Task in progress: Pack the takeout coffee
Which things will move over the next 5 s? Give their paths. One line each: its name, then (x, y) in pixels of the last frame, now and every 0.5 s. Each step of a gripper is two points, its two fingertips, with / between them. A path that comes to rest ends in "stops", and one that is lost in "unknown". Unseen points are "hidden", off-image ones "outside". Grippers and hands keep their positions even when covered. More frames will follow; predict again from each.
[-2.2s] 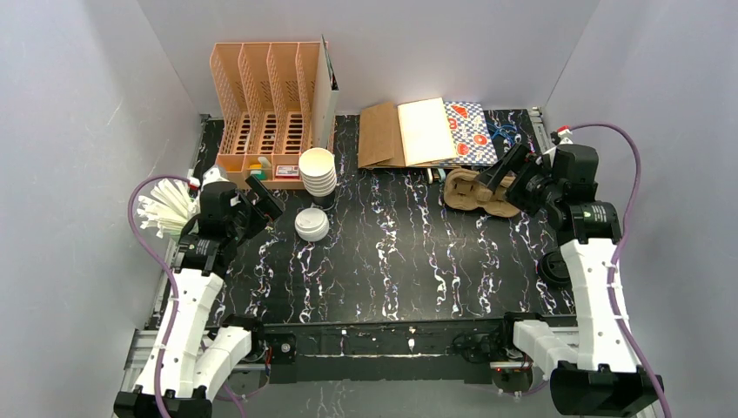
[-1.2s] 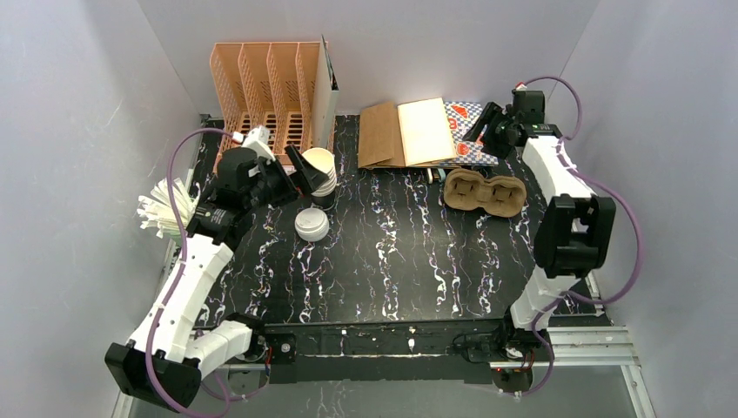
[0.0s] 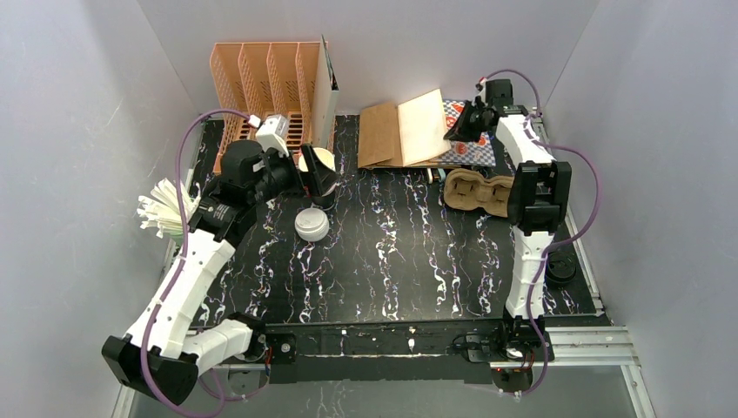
blue checkered paper bag: (446, 130) (459, 72) (452, 163) (418, 232) (400, 251) (400, 251) (400, 251) (400, 251) (400, 251) (404, 247) (416, 237)
robot's left gripper: (309, 175)/(338, 175) (299, 179)/(330, 180) (306, 185)/(335, 186) (336, 220)/(367, 221) (356, 250)/(392, 256) (357, 251)/(393, 249) (366, 249)/(402, 246) (369, 247)/(404, 243) (371, 245)/(405, 239) (366, 247)/(398, 243) (357, 238)/(387, 233)
robot's right gripper: (447, 136)/(447, 136) (458, 79)/(458, 79) (445, 172)/(445, 172) (397, 234)/(418, 234) (446, 217)/(468, 225) (459, 221)/(475, 229) (465, 218)/(477, 229) (467, 221)/(473, 226) (466, 216)/(475, 226) (473, 214)/(473, 214) (487, 185)/(487, 185)

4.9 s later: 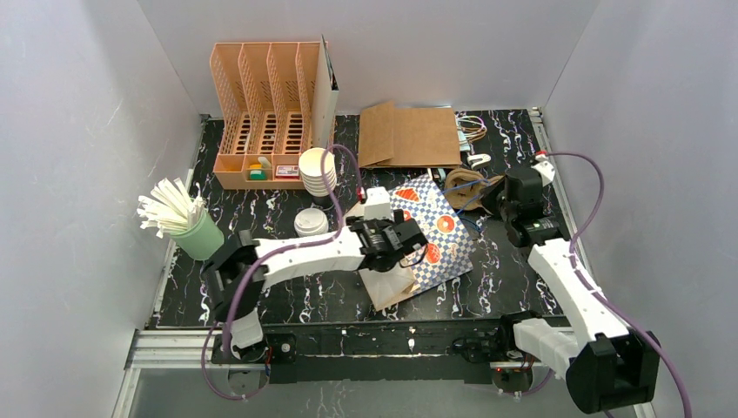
blue checkered paper bag: (413, 240) (447, 205) (465, 185) (450, 210) (449, 221) (448, 219) (460, 210) (459, 207) (441, 212) (436, 211) (432, 212)
robot's left gripper: (360, 239)/(389, 235) (333, 248)/(364, 242) (354, 248)/(389, 247) (383, 252)/(412, 249) (385, 251)/(409, 238) (378, 251)/(399, 235) (386, 252)/(406, 237) (374, 260)/(396, 246) (367, 254)/(389, 239) (389, 239)/(408, 229) (393, 233)/(396, 231)
robot's right gripper: (485, 190)/(485, 190) (489, 145)/(489, 145) (478, 139)/(478, 139) (470, 161)/(470, 161) (468, 167)/(468, 167) (467, 169)/(467, 169) (474, 142)/(474, 142) (470, 144)/(470, 144) (454, 161)/(454, 161) stops

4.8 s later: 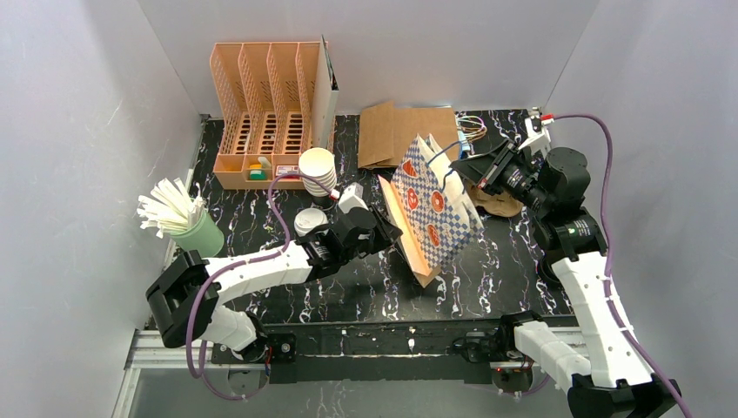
blue checkered paper bag: (431, 210) (432, 215) (433, 221) (451, 220) (455, 219) (455, 219) (455, 219) (455, 219) (453, 219) (446, 221) (446, 220)
robot's left gripper: (394, 232)/(399, 230) (381, 244)/(383, 243) (378, 248)/(380, 248) (385, 260)/(388, 259) (374, 250)/(388, 248) (347, 238)/(378, 230) (360, 227)/(391, 220) (397, 232)/(432, 231) (412, 221)/(451, 219) (414, 213)/(451, 207) (400, 203)/(416, 201)
robot's right gripper: (454, 162)/(454, 162) (461, 155)/(461, 155) (465, 154)/(465, 154) (457, 159)/(457, 159) (445, 160)/(453, 161) (452, 149)/(472, 147) (468, 156)/(501, 158) (472, 173)/(492, 174) (476, 179)/(476, 179) (467, 182)/(467, 182) (475, 180)/(476, 180)

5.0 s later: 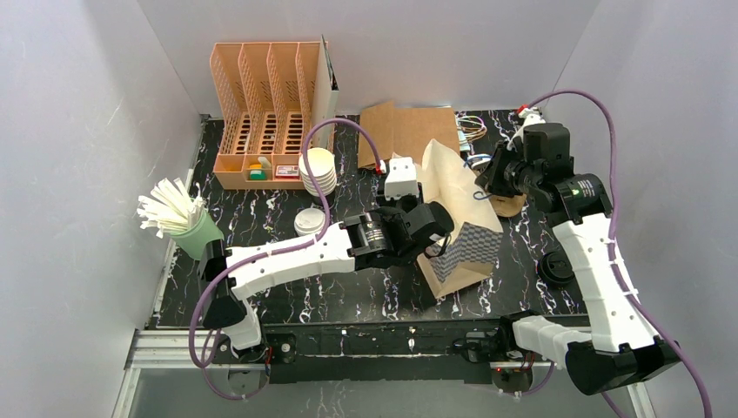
blue checkered paper bag: (446, 219) (427, 222) (433, 215) (412, 213) (419, 230) (420, 231) (420, 231) (421, 219) (412, 219) (398, 224) (383, 232)
robot's left gripper: (399, 201)/(412, 200) (383, 194)/(387, 194) (368, 192)/(371, 192) (364, 187)/(367, 187) (388, 195)/(391, 195) (389, 195)/(392, 195) (389, 195)/(392, 195) (374, 189)/(376, 189) (358, 183)/(360, 183) (371, 185)/(374, 186) (370, 187)/(373, 187)
robot's right gripper: (478, 179)/(478, 179) (485, 174)/(516, 182) (514, 162)/(554, 174) (481, 167)/(517, 174) (451, 155)/(482, 159) (454, 149)/(481, 154) (434, 175)/(452, 176) (476, 170)/(476, 170) (482, 167)/(492, 167) (444, 141)/(470, 138) (397, 176)/(397, 176)

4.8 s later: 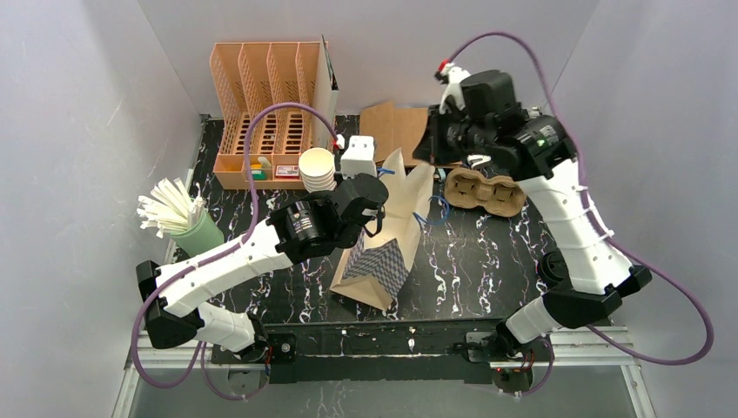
blue checkered paper bag: (385, 231) (377, 234) (366, 234) (380, 229) (393, 222) (397, 226) (401, 230) (391, 236) stops
robot's left gripper: (372, 187)/(374, 187) (357, 191)/(359, 191) (336, 197)/(338, 197) (333, 205)/(336, 205) (362, 204)/(364, 204) (382, 199)/(384, 199) (371, 198)/(373, 197) (368, 202)/(370, 202) (361, 201)/(363, 201) (358, 203)/(361, 203) (338, 206)/(348, 204)
robot's right gripper: (414, 153)/(414, 153) (384, 196)/(384, 196) (375, 190)/(375, 190) (411, 150)/(411, 150) (434, 133)/(434, 133) (452, 120)/(452, 120) (394, 161)/(403, 160) (422, 175)/(439, 173) (418, 178)/(435, 176) (404, 171)/(424, 169) (416, 175)/(416, 175)

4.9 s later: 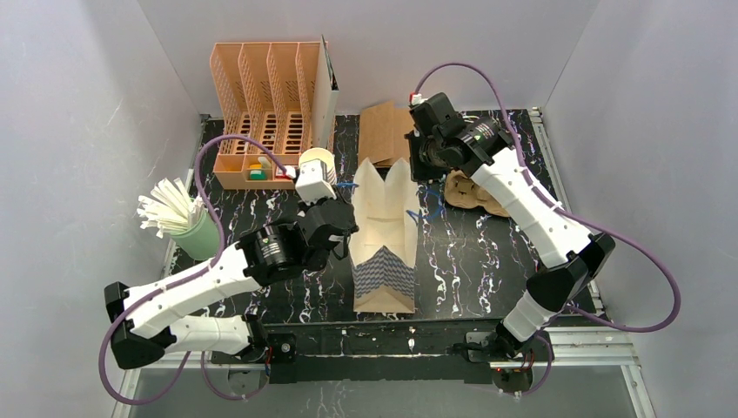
blue checkered paper bag: (384, 237) (393, 232) (400, 229) (400, 229) (398, 229) (397, 230) (396, 228) (399, 217) stops
robot's left gripper: (345, 205)/(350, 204) (297, 210)/(333, 203) (351, 186)/(364, 186) (391, 190)/(407, 192) (350, 178)/(374, 179) (340, 187)/(363, 188) (348, 188)/(362, 188) (342, 178)/(344, 178) (367, 176)/(369, 176) (367, 173)/(369, 172) (360, 179)/(362, 179)
robot's right gripper: (414, 176)/(414, 176) (426, 169)/(426, 169) (425, 170)/(425, 170) (425, 170)/(425, 170) (425, 170)/(425, 170) (425, 170)/(425, 170) (426, 171)/(426, 171) (468, 151)/(468, 151) (449, 135)/(461, 134) (391, 152)/(391, 152) (385, 198)/(385, 198)

